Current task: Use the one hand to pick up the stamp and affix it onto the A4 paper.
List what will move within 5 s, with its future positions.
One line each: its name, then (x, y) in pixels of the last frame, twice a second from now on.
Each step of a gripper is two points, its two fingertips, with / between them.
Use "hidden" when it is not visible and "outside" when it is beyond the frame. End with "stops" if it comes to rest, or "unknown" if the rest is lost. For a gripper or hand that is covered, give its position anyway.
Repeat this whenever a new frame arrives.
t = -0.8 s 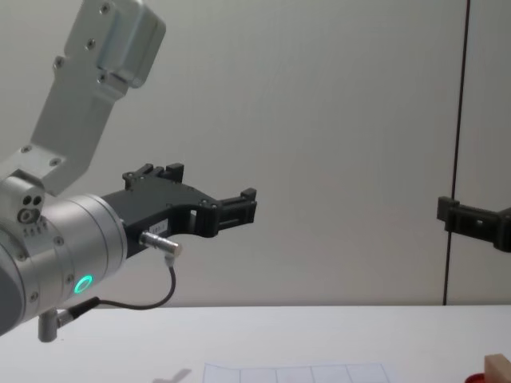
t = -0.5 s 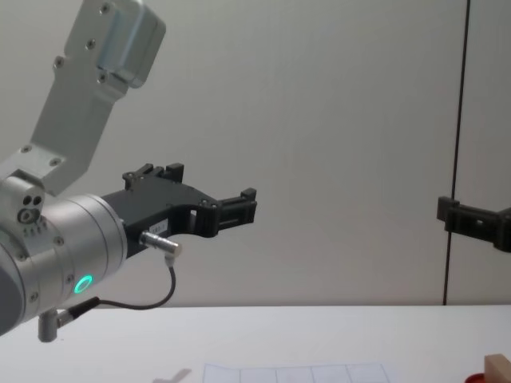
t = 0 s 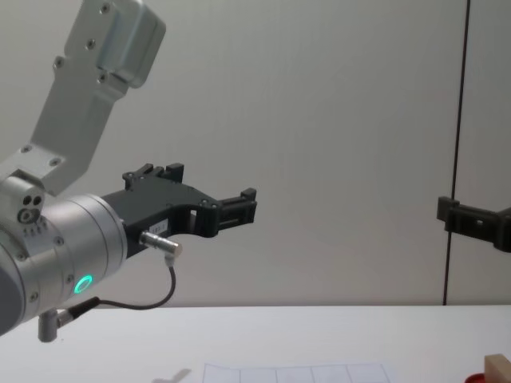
wooden stamp: (502, 377) (502, 377) (502, 377) (502, 377) (502, 377) (502, 377) (500, 379) (498, 381) (498, 371) (476, 328) (432, 329)
right gripper: (442, 207)/(509, 184) (450, 231)/(509, 209) (457, 255)/(509, 235) (463, 286)/(509, 267) (467, 327)/(509, 310) (470, 368)/(509, 352) (477, 380)/(509, 369) (483, 381)/(509, 378) (484, 371)/(507, 365) (463, 325)/(485, 320) (419, 328)/(441, 322)

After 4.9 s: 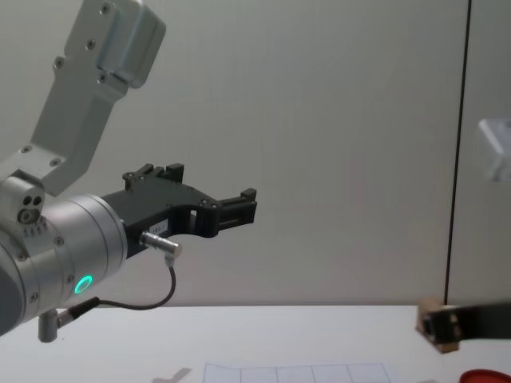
wooden stamp: (438, 326) (408, 345) (379, 364) (356, 379) (358, 374) (363, 340) (392, 282) (443, 296) (480, 339) (489, 366) (489, 373)
white paper with grid lines: (298, 375) (293, 377) (289, 378) (285, 379) (286, 376) (287, 368) stops
right gripper: (425, 324)/(447, 318) (395, 344)/(417, 338) (366, 364)/(388, 358) (343, 381)/(365, 375) (344, 380)/(367, 374) (349, 349)/(372, 342) (378, 289)/(401, 282) (428, 304)/(451, 298) (467, 350)/(489, 343) (464, 368)/(506, 358) (452, 342)/(509, 330)

